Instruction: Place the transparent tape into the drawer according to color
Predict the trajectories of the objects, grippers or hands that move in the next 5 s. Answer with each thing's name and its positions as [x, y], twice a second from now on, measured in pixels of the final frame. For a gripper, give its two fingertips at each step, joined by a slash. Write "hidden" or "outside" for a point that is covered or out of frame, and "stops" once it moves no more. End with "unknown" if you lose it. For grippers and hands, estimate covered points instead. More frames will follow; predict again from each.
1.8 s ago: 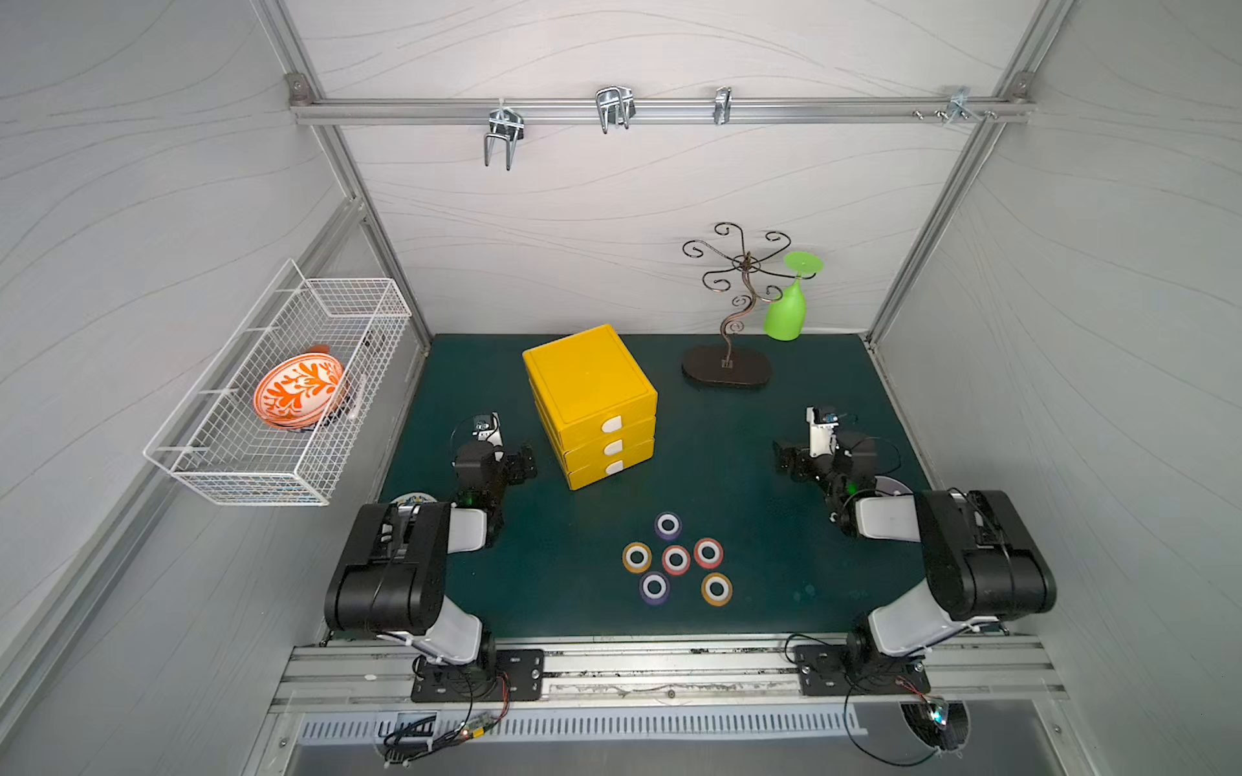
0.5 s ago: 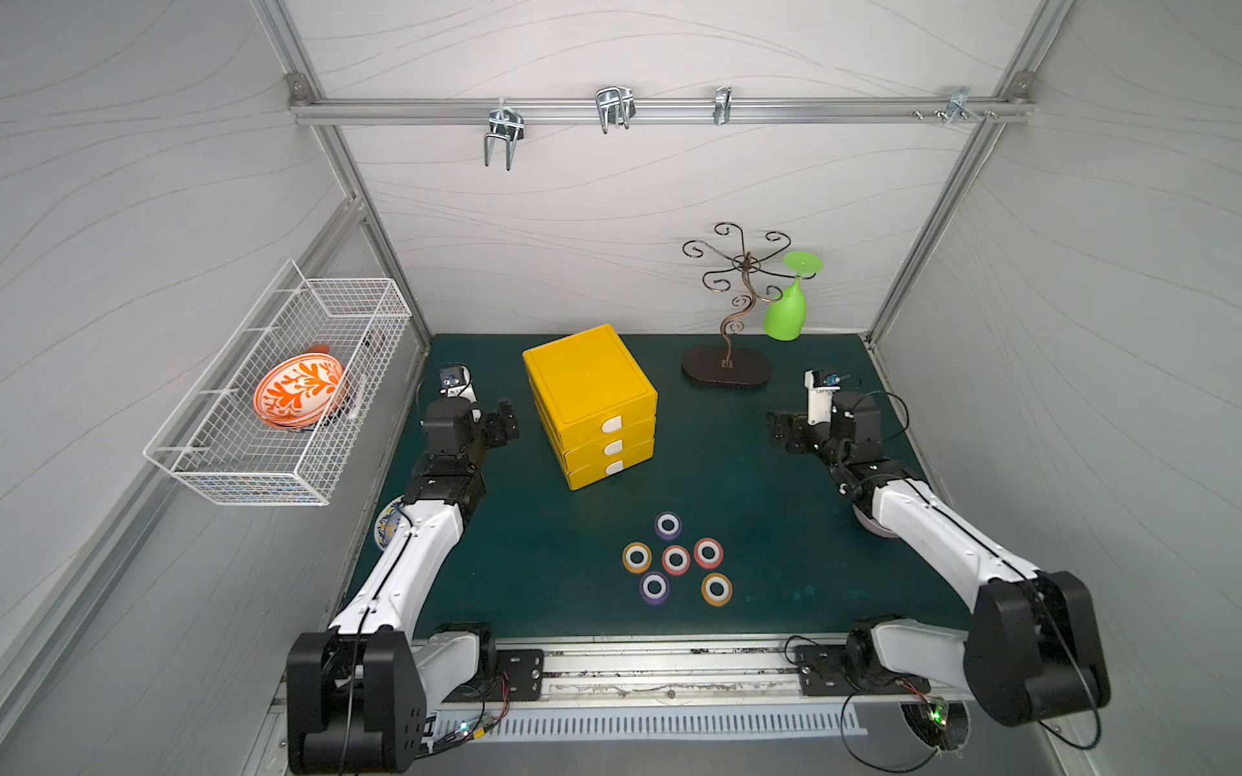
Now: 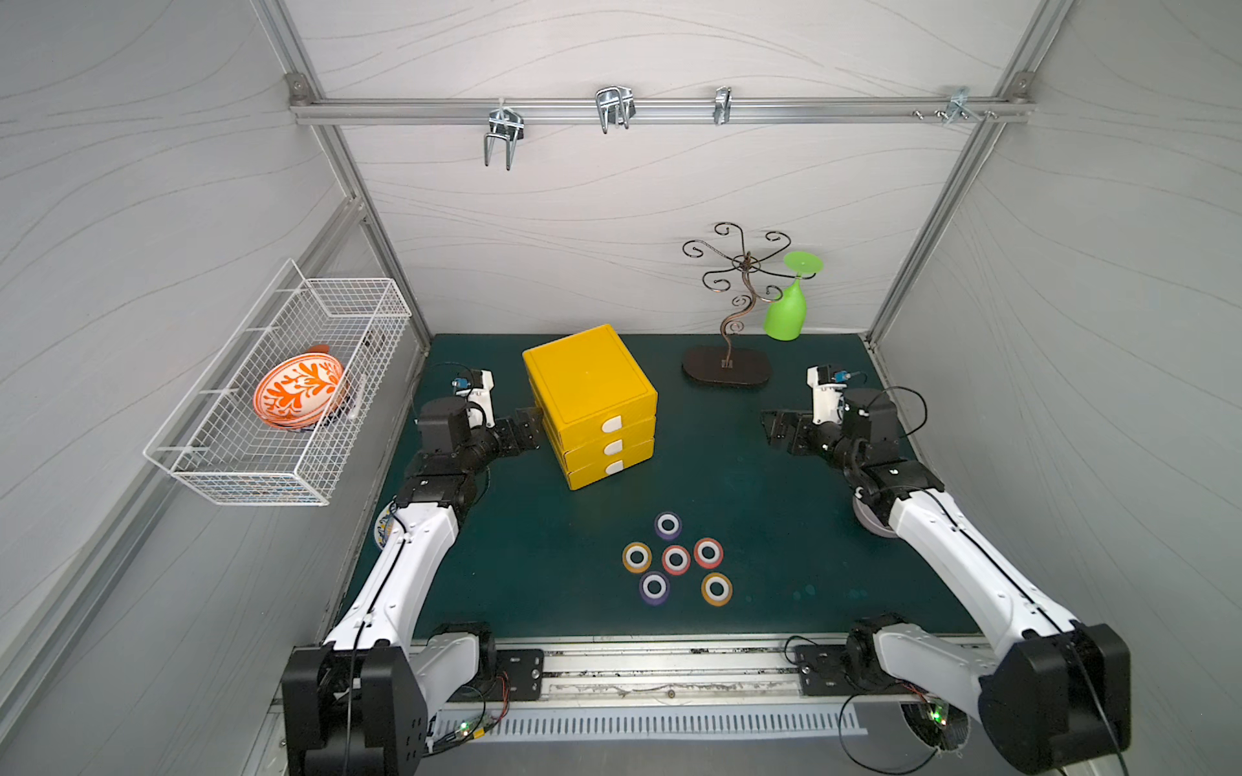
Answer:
yellow drawer cabinet: [590, 405] [590, 405] [598, 402] [606, 400] [614, 397] [621, 395] stops
yellow drawer with white tab: [594, 392] [594, 392] [602, 390] [609, 388] [617, 386] [623, 384] stops
yellow drawer with white tab: [596, 417] [596, 417] [603, 415] [610, 413] [617, 411] [623, 409] stops
left gripper: [538, 409]/[543, 440] [555, 400]/[549, 427] [576, 392]/[563, 421] [583, 386]/[570, 414] [589, 379]/[577, 407] [594, 374]/[582, 401] stops
right gripper: [767, 442]/[765, 415] [763, 444]/[761, 419] [759, 446]/[755, 421] [728, 457]/[719, 431] [696, 468]/[683, 442] [667, 474]/[650, 446] [643, 457]/[631, 428] [641, 446]/[631, 418] [644, 435]/[635, 411] [643, 422]/[637, 408] [645, 425]/[639, 413]

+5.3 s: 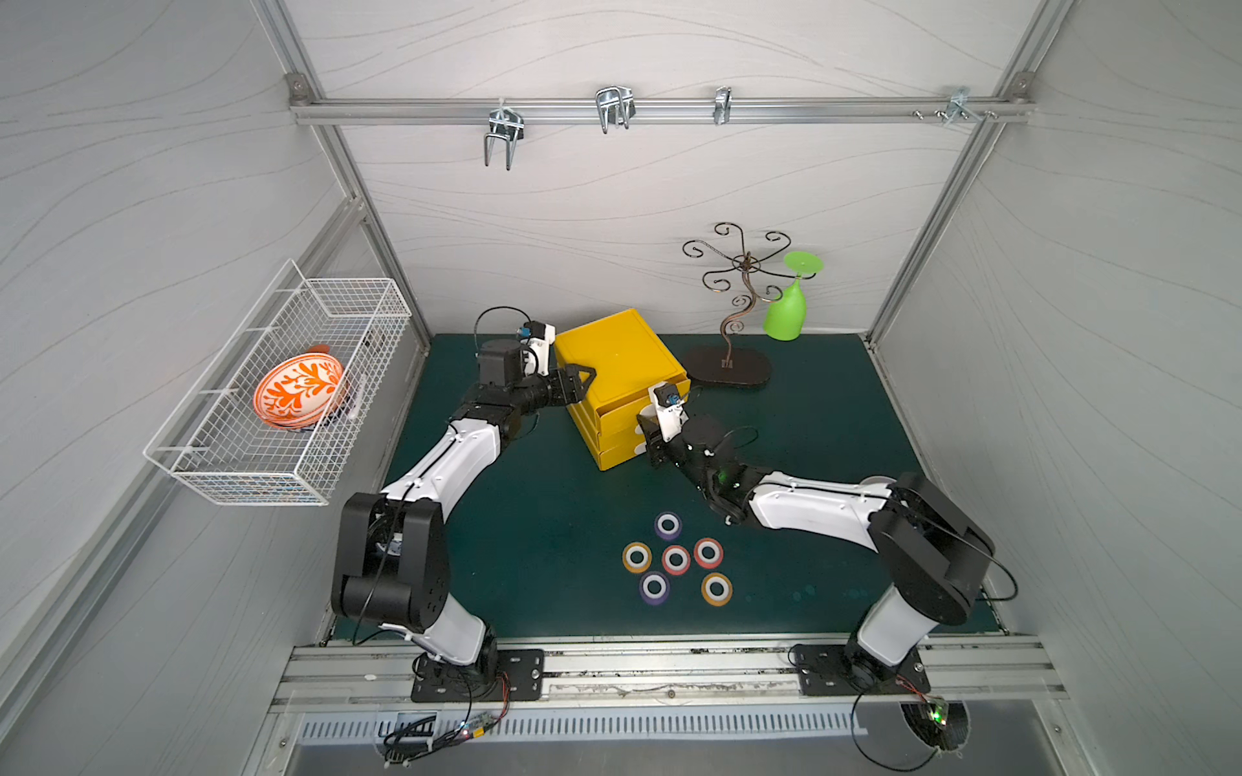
yellow drawer with white tab: [627, 378] [638, 394] [645, 405] stops
left gripper: [594, 371]/[582, 398] [594, 371]/[582, 398] [594, 371]/[582, 398] [595, 372]/[584, 401] [590, 395]/[581, 425] [582, 423]/[576, 454] [580, 454]/[573, 484] [579, 468]/[572, 497] [576, 472]/[572, 501] stops
right gripper: [646, 427]/[640, 415] [654, 441]/[648, 430] [661, 454]/[655, 442] [662, 481]/[648, 458] [687, 507]/[672, 480] [718, 532]/[704, 502] [725, 575]/[714, 547] [725, 593]/[716, 566] [720, 596]/[712, 573] [717, 596]/[710, 576] [724, 587]/[716, 566]

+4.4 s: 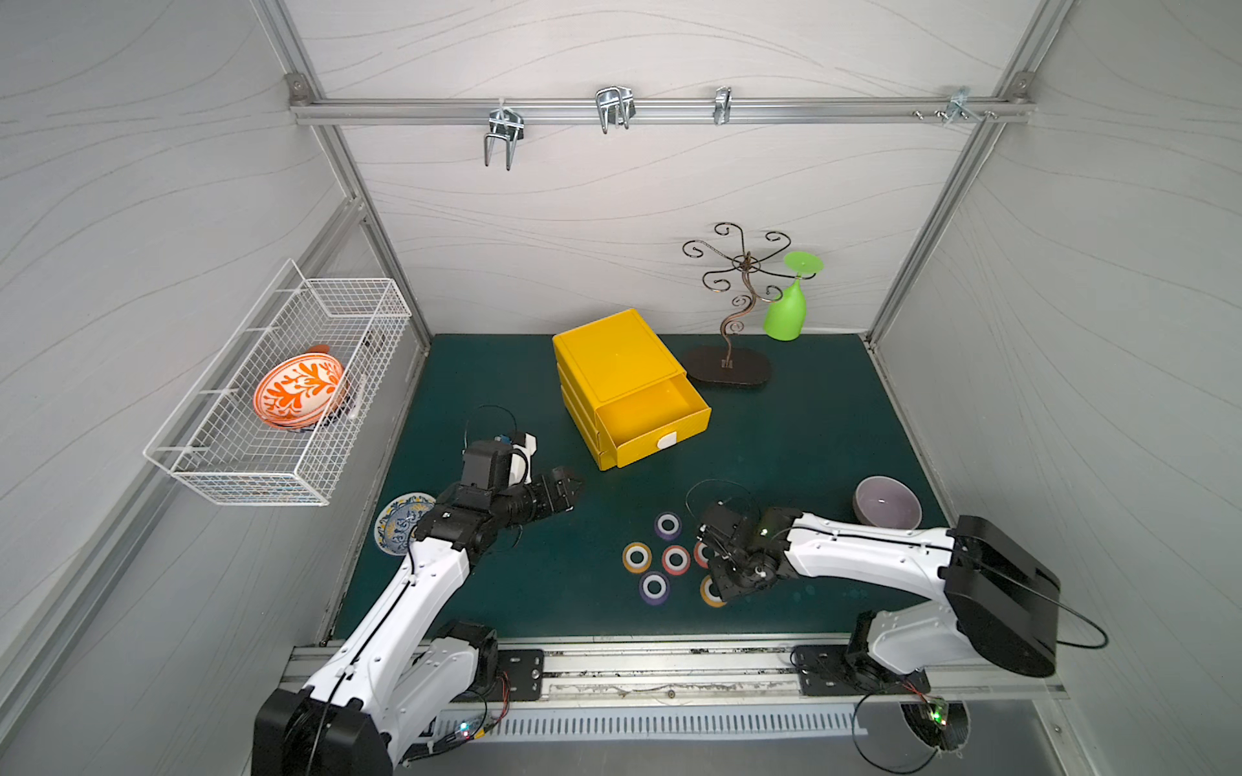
yellow tape roll: [714, 590] [720, 579] [725, 569] [725, 545] [702, 466] [679, 388] [668, 417] [666, 423] stops
left gripper: [574, 475]/[572, 504] [577, 479]/[574, 508] [579, 482]/[575, 511] [581, 486]/[577, 515] [583, 490]/[581, 519] [586, 495]/[584, 524] [590, 497]/[586, 528] [592, 506]/[592, 537] [610, 527]/[608, 556] [626, 541]/[623, 569] [637, 546]/[630, 572]
right gripper: [716, 598]/[708, 578] [722, 589]/[715, 568] [729, 580]/[721, 559] [730, 557]/[722, 536] [711, 480]/[704, 459] [693, 404]/[685, 382] [681, 413]/[671, 390] [687, 427]/[675, 402] [717, 460]/[706, 435] [739, 477]/[729, 452] [746, 479]/[736, 454]

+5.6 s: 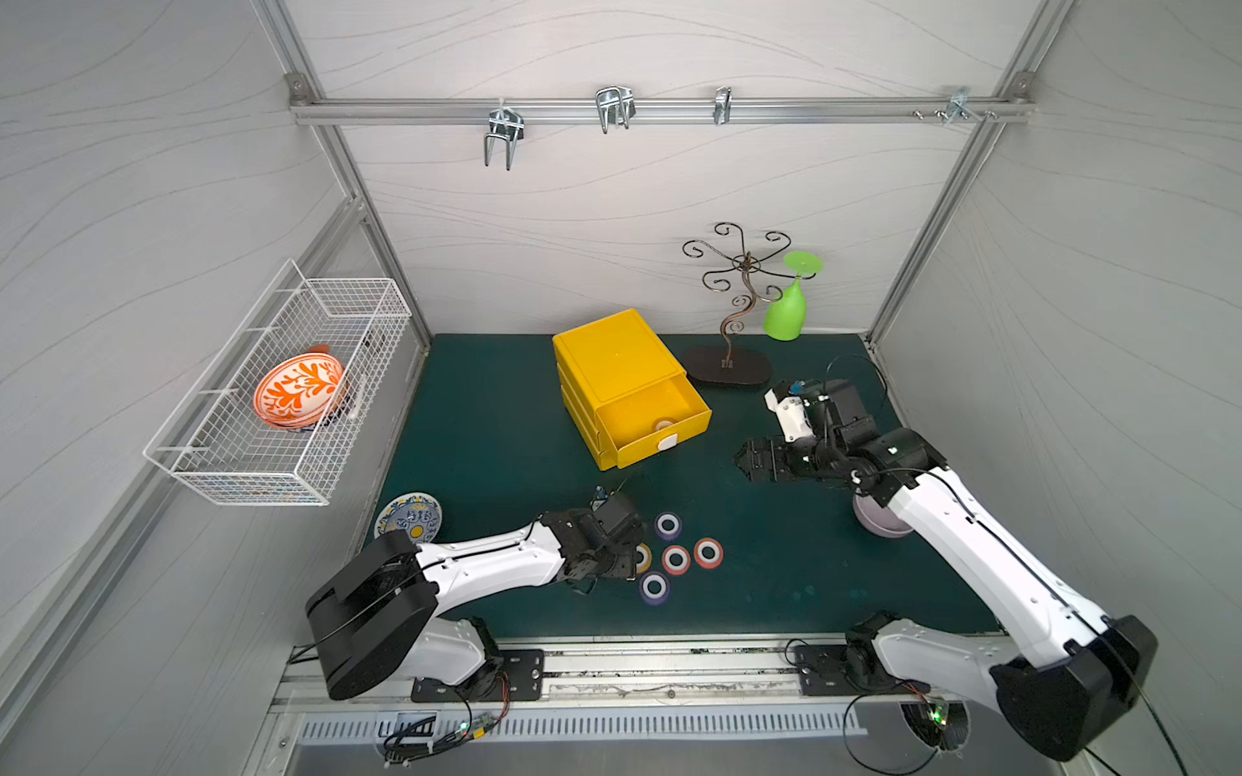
yellow tape roll: [637, 557] [636, 558] [635, 559] hidden hidden hidden hidden hidden hidden hidden [608, 412]
left gripper: [639, 549]/[633, 576] [641, 550]/[635, 575] [642, 551]/[635, 576] [642, 551]/[633, 576] [642, 553]/[633, 574] [632, 507]/[624, 529] [621, 460]/[616, 483] [625, 427]/[620, 451] [637, 417]/[631, 443] [621, 393]/[619, 423] [598, 363]/[604, 396]
right gripper: [747, 479]/[737, 454] [747, 480]/[737, 455] [747, 481]/[736, 456] [747, 481]/[736, 456] [747, 483]/[736, 458] [746, 484]/[734, 459] [744, 485]/[733, 459] [743, 485]/[732, 460] [734, 488]/[722, 463] [711, 494]/[698, 468] [695, 494]/[682, 468]

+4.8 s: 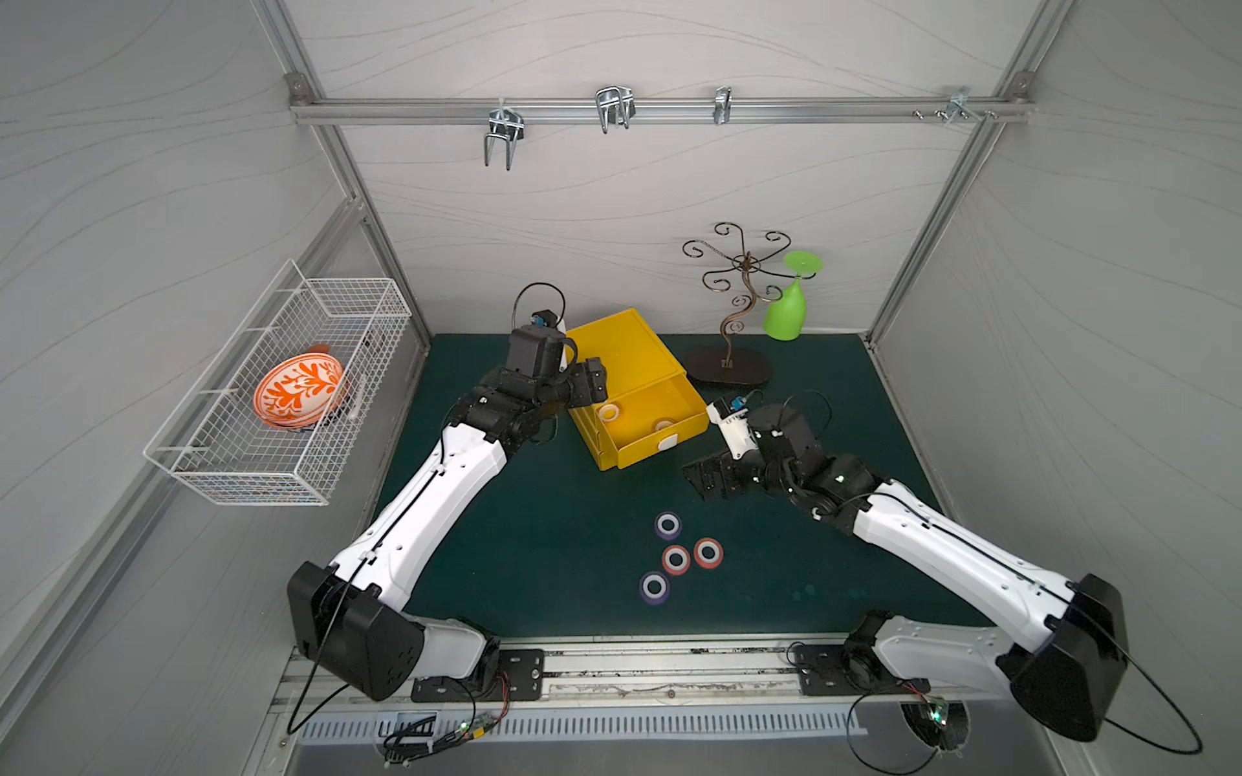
yellow drawer with white tab: [646, 407] [646, 407] [644, 404] [638, 395] [631, 386] [623, 374] stops
right gripper: [699, 495]/[685, 469] [690, 492]/[677, 466] [679, 485]/[664, 458] [665, 472]/[647, 445] [650, 459]/[632, 431] [635, 448]/[619, 417] [661, 458]/[646, 432] [670, 460]/[654, 436] [655, 455]/[639, 431] [646, 453]/[633, 429] [644, 447]/[635, 429]

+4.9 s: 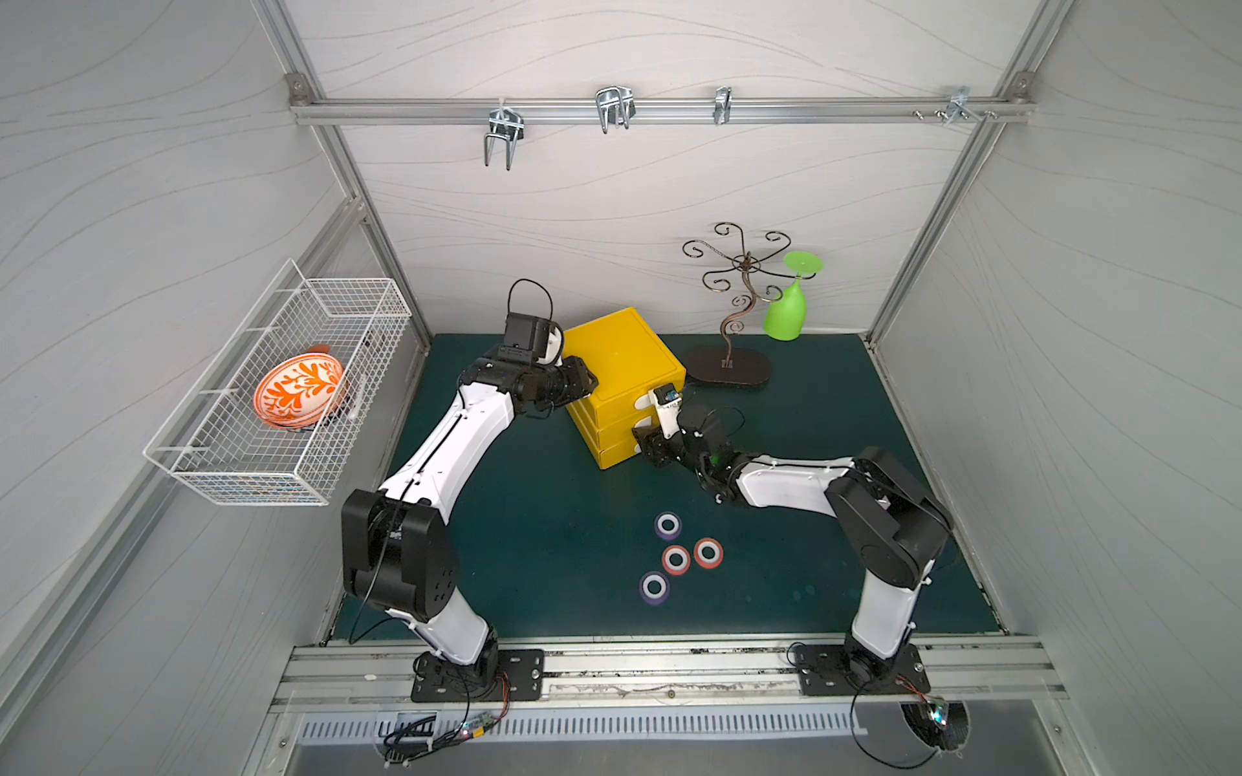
yellow drawer with white tab: [623, 400] [623, 400] [627, 406] [633, 413] [639, 422] [645, 431] stops
left gripper: [586, 363]/[594, 392] [586, 363]/[594, 392] [586, 363]/[594, 392] [586, 363]/[594, 392] [586, 363]/[594, 392] [586, 363]/[594, 392] [587, 368]/[596, 396] [589, 390]/[596, 416] [591, 428]/[592, 453] [594, 454]/[588, 478] [596, 456]/[590, 481]
right gripper: [644, 448]/[635, 429] [642, 440]/[637, 429] [645, 447]/[640, 435] [650, 454]/[644, 442] [655, 469]/[647, 455] [661, 484]/[650, 467] [678, 504]/[664, 481] [706, 522]/[691, 495] [724, 541]/[712, 515] [717, 561]/[706, 538] [714, 563]/[704, 542]

